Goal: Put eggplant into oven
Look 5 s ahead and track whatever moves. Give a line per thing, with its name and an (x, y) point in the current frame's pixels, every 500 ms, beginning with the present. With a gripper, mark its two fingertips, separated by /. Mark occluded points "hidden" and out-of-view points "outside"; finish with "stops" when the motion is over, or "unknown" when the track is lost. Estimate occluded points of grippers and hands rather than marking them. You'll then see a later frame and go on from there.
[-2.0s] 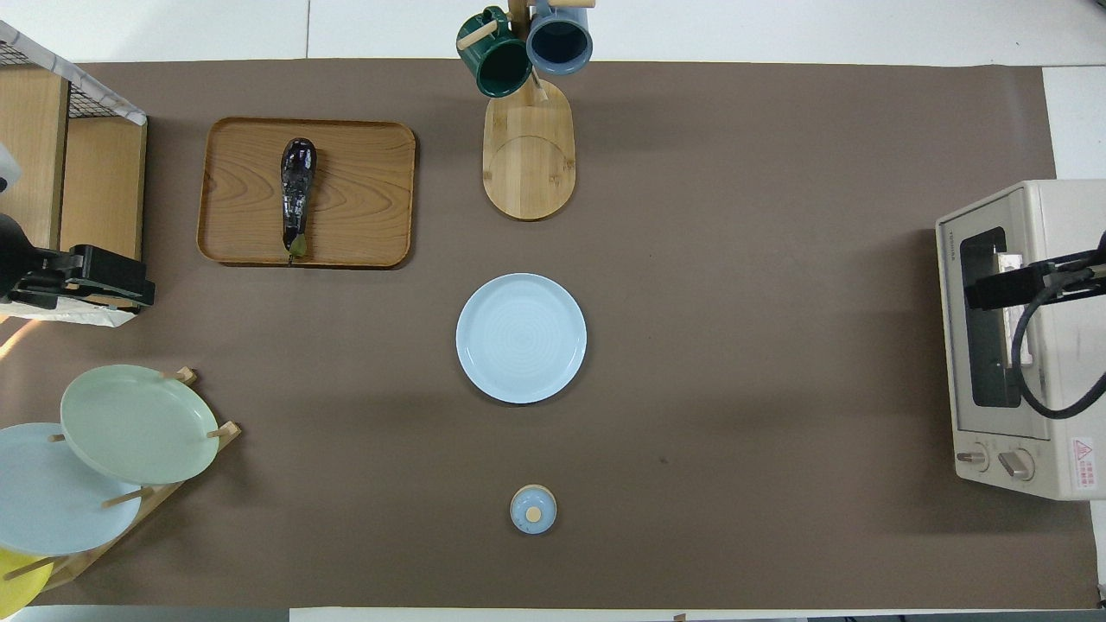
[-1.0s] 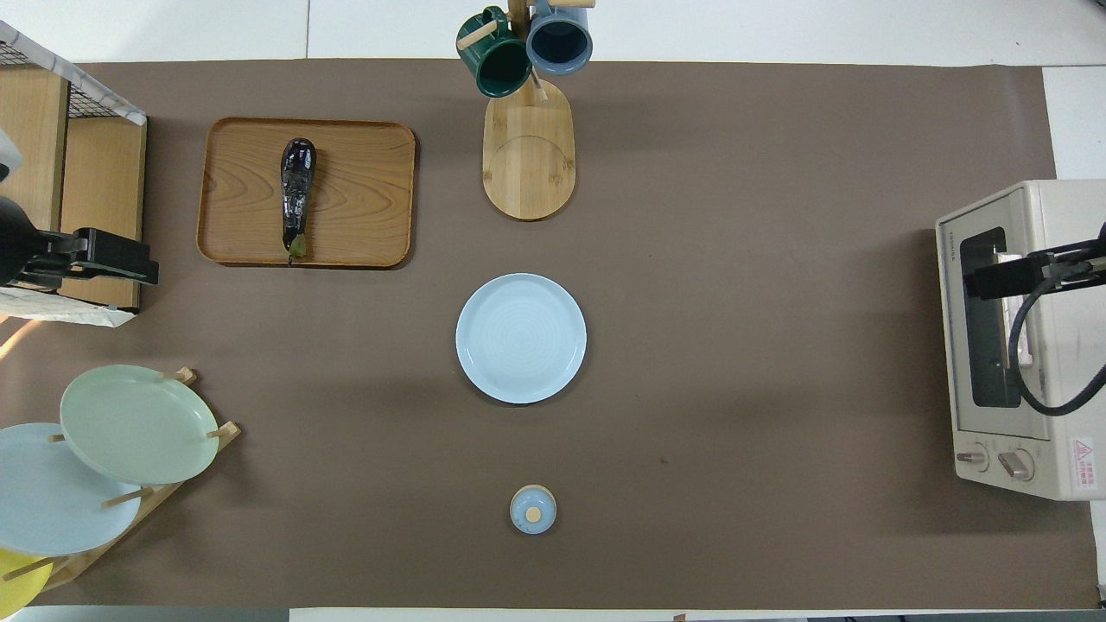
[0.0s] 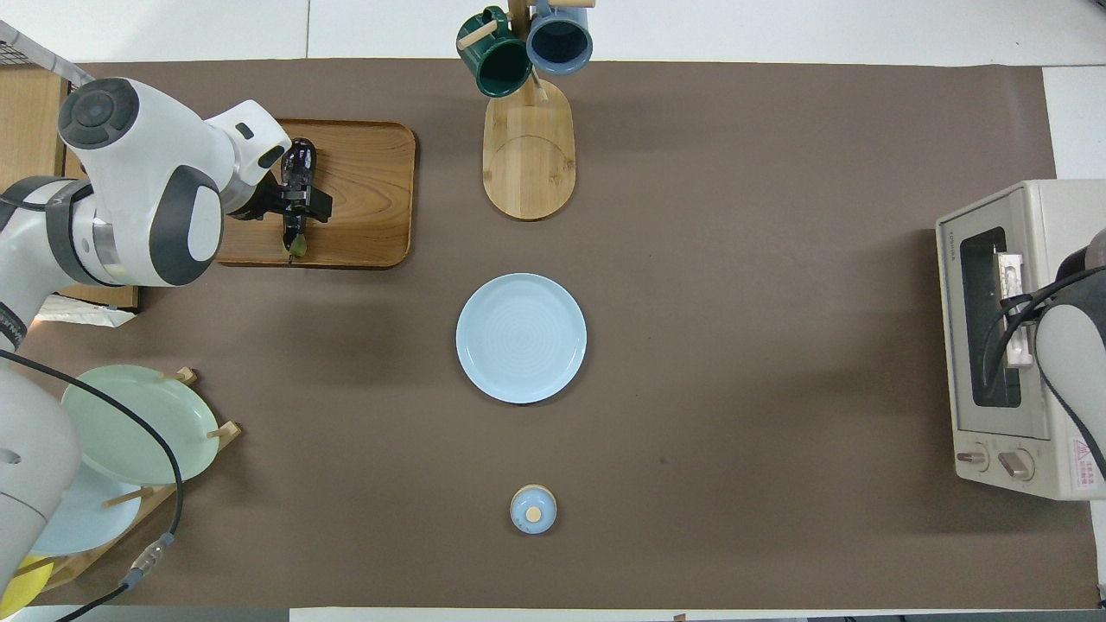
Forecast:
dark purple eggplant: (297, 195) (297, 195) (299, 195) (299, 195) (297, 193) (364, 246) (484, 324) (522, 351) stops
toaster oven door with glass window: (992, 316) (990, 316) (979, 316) (960, 316) (934, 318) (915, 320) (905, 322) (897, 324) stops
robot's left gripper: (318, 211)/(259, 211) (317, 210)/(259, 204) (314, 213)/(265, 206) (299, 213)/(280, 210) (295, 212)/(275, 210) (403, 276)/(380, 275) (527, 361)/(506, 359) (529, 369)/(508, 368) (528, 362)/(496, 361) (501, 304)/(436, 311) (374, 239)/(304, 252)
robot's right gripper: (1027, 315)/(1026, 315) (1023, 316)/(1022, 316) (981, 316)/(980, 317) (939, 318)/(939, 318) (888, 322)/(887, 322) (857, 325)/(857, 325) (841, 335)/(841, 335) (832, 349)/(831, 349) (808, 354)/(808, 354) (791, 356)/(754, 357) (714, 325)/(647, 336)

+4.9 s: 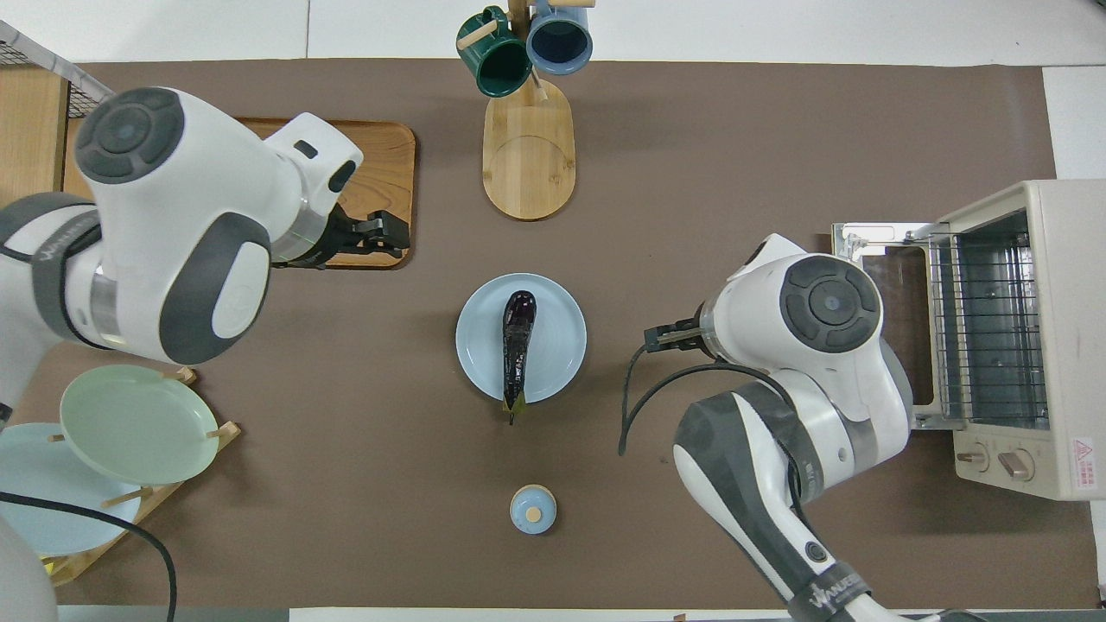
dark purple eggplant: (517, 349) (517, 349) (517, 349) (517, 349) (512, 349) (555, 346) (685, 349) (830, 335) hidden hidden hidden
light blue plate: (520, 337) (520, 337) (520, 337) (520, 337) (519, 337) (555, 335) (673, 351) (827, 340) hidden hidden (986, 323)
robot's left gripper: (398, 247)/(328, 259) (285, 227)/(209, 237) (236, 254)/(153, 259) (202, 305)/(113, 305) (184, 305)/(96, 302) (167, 295)/(76, 292) (190, 285)/(105, 284) (196, 295)/(111, 294) (194, 297)/(108, 296) stops
robot's right gripper: (733, 329)/(668, 340) (599, 317)/(528, 329) (483, 317)/(420, 327) (468, 341)/(439, 348) (463, 347)/(459, 348) (495, 345)/(493, 345) (602, 355)/(600, 355) (754, 346)/(751, 347) (867, 342)/(864, 343) (917, 338)/(914, 339) (926, 347)/(924, 348)

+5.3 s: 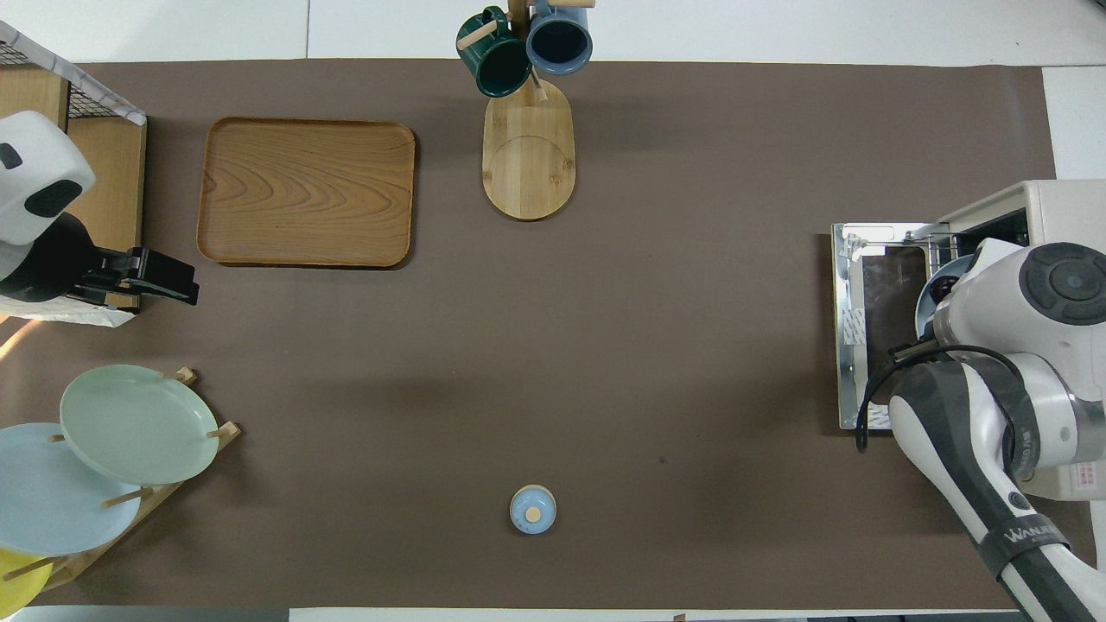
toaster oven door with glass window: (895, 325) (895, 325) (895, 325) (895, 325) (895, 325) (898, 324) (932, 319) (984, 316) stops
robot's right gripper: (929, 350)/(919, 354) (944, 342)/(904, 355) (838, 322)/(838, 322) (800, 329)/(800, 329) (820, 332)/(820, 332) (831, 331)/(830, 331) (898, 312)/(898, 312) (980, 308)/(980, 308) (1008, 307)/(1007, 307) (1024, 294)/(990, 308) (1049, 280)/(970, 308)

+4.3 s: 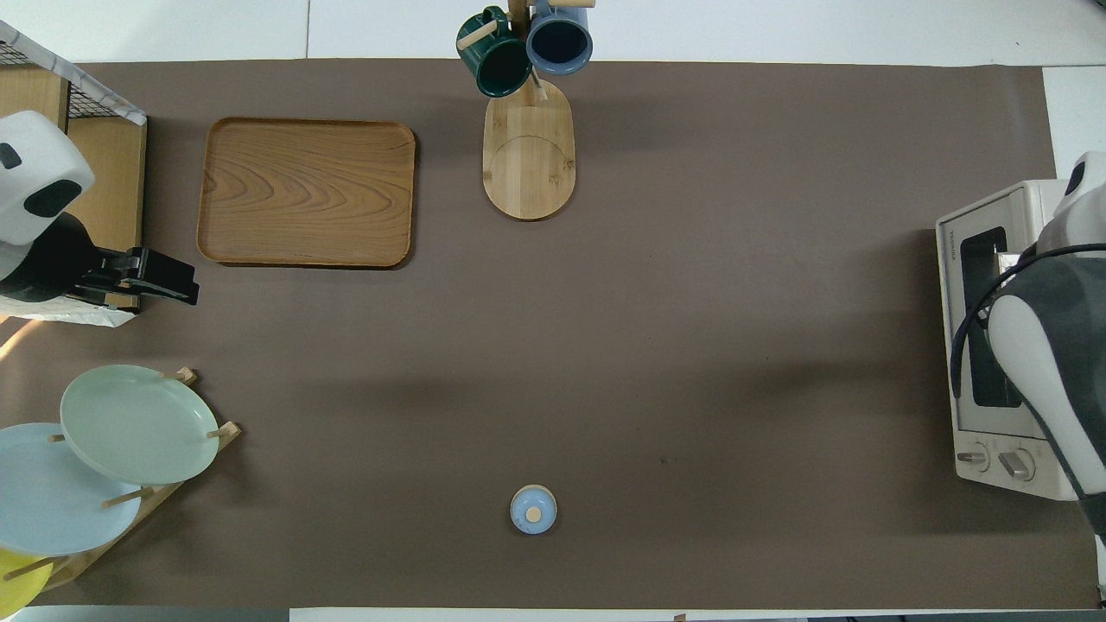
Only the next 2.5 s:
robot's right gripper: (1009, 309)/(990, 317) (1043, 283)/(979, 306) (1044, 281)/(964, 307) (1032, 282)/(947, 300) (1049, 281)/(961, 295) (1054, 277)/(962, 289)

